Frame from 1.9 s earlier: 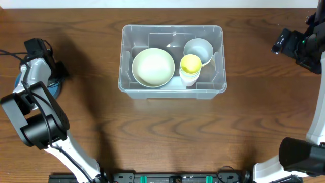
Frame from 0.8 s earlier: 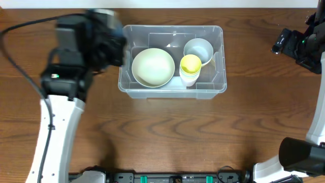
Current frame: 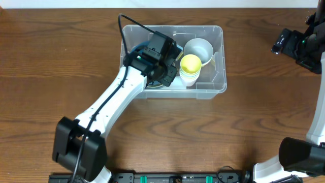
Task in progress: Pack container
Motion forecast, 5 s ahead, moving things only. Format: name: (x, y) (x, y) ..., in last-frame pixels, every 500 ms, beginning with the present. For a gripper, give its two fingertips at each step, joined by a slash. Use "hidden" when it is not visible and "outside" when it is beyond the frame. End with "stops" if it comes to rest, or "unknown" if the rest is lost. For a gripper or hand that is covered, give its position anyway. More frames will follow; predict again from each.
robot's left gripper: (169, 72)/(170, 73) (164, 68)/(175, 77) (141, 54)/(160, 63) (106, 55)/(140, 71) (69, 136)/(103, 149) (49, 150)/(91, 156) (66, 87)/(105, 92) (82, 92)/(115, 98) (94, 97)/(122, 103) (96, 100)/(123, 105) (96, 100)/(123, 105)

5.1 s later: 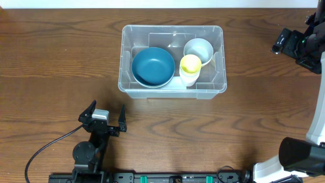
robot's right gripper: (275, 49)/(304, 63) (266, 48)/(295, 60) (236, 32)/(272, 36) (229, 31)/(261, 33) (234, 72)/(260, 71) (234, 94)/(258, 92) (236, 98)/(260, 97) (234, 101)/(259, 102) stops

